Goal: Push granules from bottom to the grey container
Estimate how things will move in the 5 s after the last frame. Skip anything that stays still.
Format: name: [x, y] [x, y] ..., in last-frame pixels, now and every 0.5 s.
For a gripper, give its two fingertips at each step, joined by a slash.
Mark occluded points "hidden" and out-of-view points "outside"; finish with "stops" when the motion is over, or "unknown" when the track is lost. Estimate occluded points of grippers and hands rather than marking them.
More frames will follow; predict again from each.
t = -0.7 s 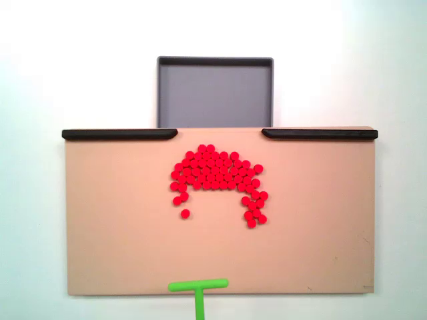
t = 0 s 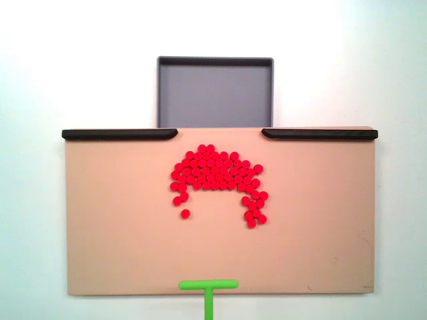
green T-shaped pusher: [209, 316] [205, 316] [201, 316] [202, 315] [215, 314] [239, 308] [259, 297] [259, 289] [255, 276] [253, 258] [252, 239]
black robot gripper: outside outside outside outside outside outside outside [243, 311]/[268, 312] [243, 300]/[267, 300] [242, 281]/[267, 281] [242, 263]/[267, 262]

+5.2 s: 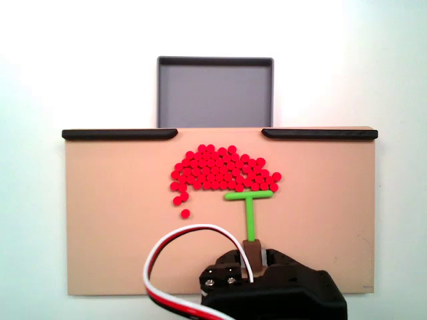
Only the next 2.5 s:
green T-shaped pusher: [250, 228] [245, 251] [218, 262] [210, 270] [216, 272] [221, 272]
black robot gripper: [240, 251]/[265, 249] [235, 278]/[260, 277] [204, 294]/[232, 294] [197, 303]/[225, 303] [203, 304]/[231, 304] [207, 303]/[236, 304]

